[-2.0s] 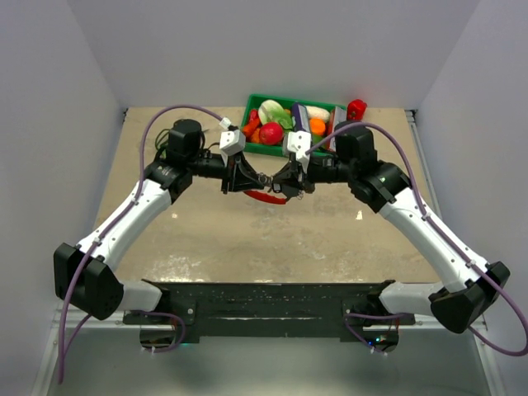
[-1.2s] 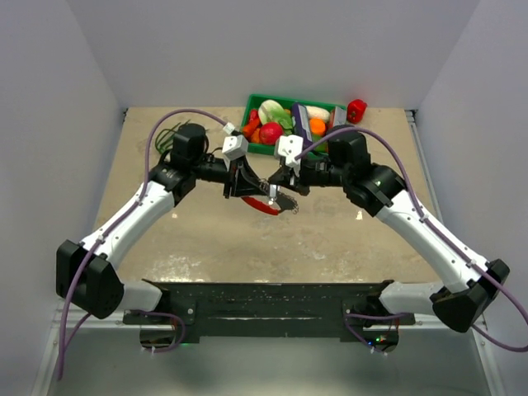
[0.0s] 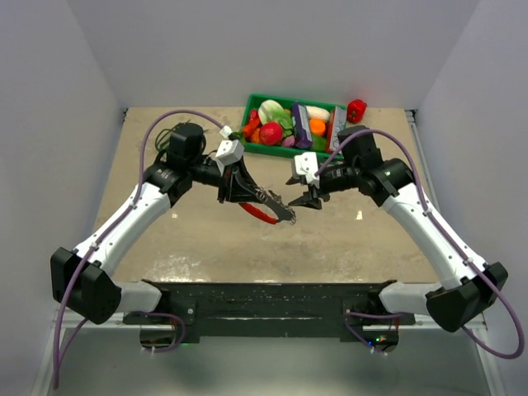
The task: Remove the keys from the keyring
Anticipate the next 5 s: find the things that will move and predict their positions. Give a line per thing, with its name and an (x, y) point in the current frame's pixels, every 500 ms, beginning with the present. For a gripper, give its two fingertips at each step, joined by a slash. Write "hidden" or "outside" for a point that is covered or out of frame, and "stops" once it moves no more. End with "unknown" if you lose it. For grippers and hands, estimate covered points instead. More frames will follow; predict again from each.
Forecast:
metal keyring holder with red handle: (267, 206) (267, 206) (267, 206) (267, 206) (268, 204) (268, 203) (268, 201) (269, 200) (269, 201) (270, 200) (279, 194)
key with black tag: (274, 196) (274, 196) (274, 196) (275, 196) (281, 190) (283, 188) (282, 181) stops
robot's right gripper: (289, 203)/(287, 184) (280, 195)/(278, 179) (280, 197)/(277, 186) (274, 197)/(274, 197) (281, 188)/(281, 188) (282, 186)/(282, 186) (281, 178)/(281, 178) stops

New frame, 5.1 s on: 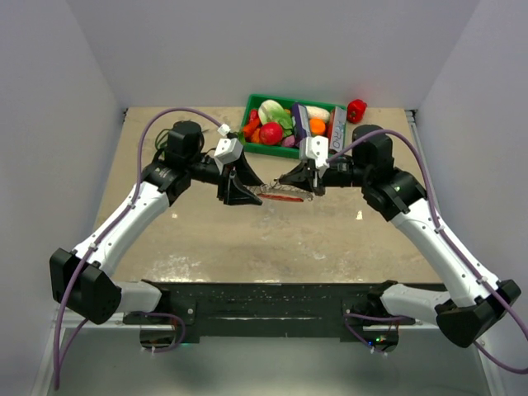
metal keyring holder with red handle: (280, 193) (275, 195) (277, 185) (282, 182) (285, 182) (288, 184) (288, 185) (284, 186) (289, 182) (291, 186) (291, 188)
key with black tag: (282, 180) (282, 175) (283, 170) (283, 171) (284, 170) (287, 169) (287, 169) (288, 169) (290, 168) (290, 170) (290, 173)
robot's left gripper: (265, 188)/(263, 201) (265, 181)/(262, 201) (262, 161)/(261, 190) (265, 162)/(264, 194) (271, 163)/(270, 195) (273, 167)/(271, 198) (273, 166)/(271, 197) (281, 165)/(280, 187) (284, 170)/(281, 191) (283, 166)/(282, 186) (284, 168)/(283, 181)
robot's right gripper: (280, 179)/(280, 179) (280, 174)/(280, 174) (283, 168)/(283, 168) (285, 163)/(285, 163) (286, 161)/(286, 160) (287, 161)/(287, 160) stops

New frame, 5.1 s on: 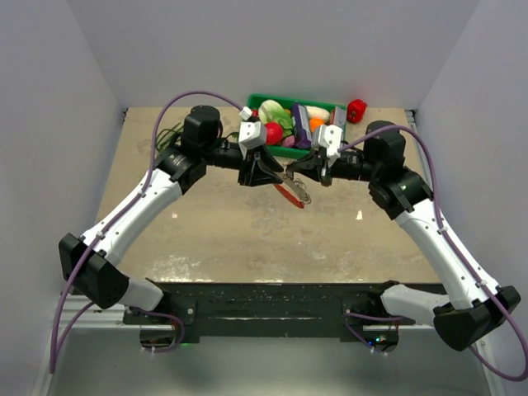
metal keyring holder with red handle: (291, 189) (290, 188) (292, 189) (295, 190) (296, 185) (292, 181) (290, 177) (287, 173) (286, 169) stops
robot's left gripper: (284, 171)/(283, 180) (283, 172)/(283, 179) (283, 176)/(283, 178) (282, 172)/(282, 183) (283, 178)/(283, 183) (284, 181)/(284, 184) (283, 176)/(283, 178) (281, 172)/(282, 174) (279, 168)/(280, 170) stops
robot's right gripper: (288, 165)/(288, 165) (288, 168)/(288, 168) (289, 171)/(289, 171) (289, 170)/(289, 170) (290, 167)/(290, 167) (290, 167)/(290, 167) (293, 164)/(293, 163) (297, 162)/(297, 162) (303, 171)/(303, 171) (305, 184)/(306, 176) (303, 182)/(305, 172)

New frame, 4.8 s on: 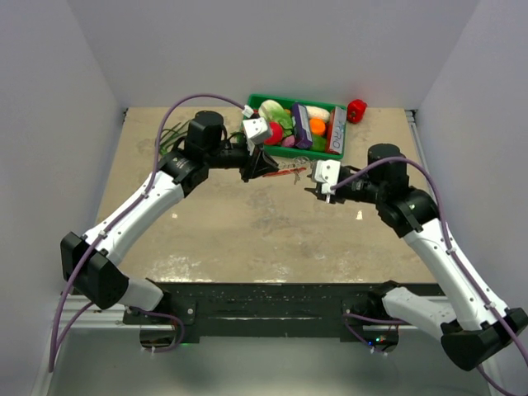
robot's right gripper: (306, 187)/(308, 176) (299, 177)/(301, 170) (294, 177)/(297, 168) (297, 171)/(302, 161) (295, 174)/(299, 163) (293, 174)/(296, 164) (293, 181)/(295, 170) (293, 189)/(297, 171) (295, 188)/(298, 170) (295, 189)/(299, 171) (293, 184)/(297, 164)

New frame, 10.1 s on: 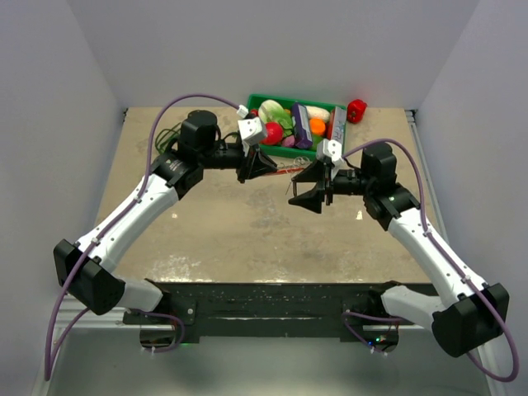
metal keyring holder with red handle: (285, 168) (284, 168) (284, 168) (283, 168) (282, 167) (281, 166) (282, 169) (286, 177) (287, 192) stops
key with black tag: (292, 188) (293, 182) (293, 181) (291, 180) (289, 179) (294, 176) (296, 175) (301, 180) (298, 191) stops
robot's left gripper: (277, 167)/(277, 168) (277, 167)/(277, 168) (277, 167)/(277, 168) (277, 166)/(277, 168) (276, 166)/(277, 167) (276, 165)/(276, 167) (277, 164)/(280, 177) (279, 152)/(280, 181) (285, 168)/(285, 185) (291, 180)/(291, 188) (293, 182)/(293, 187)
robot's right gripper: (289, 200)/(292, 180) (287, 195)/(290, 176) (287, 190)/(290, 175) (288, 183)/(292, 168) (287, 175)/(290, 166) (289, 166)/(289, 166) (291, 163)/(291, 163) (294, 171)/(294, 171) (291, 186)/(291, 186) stops

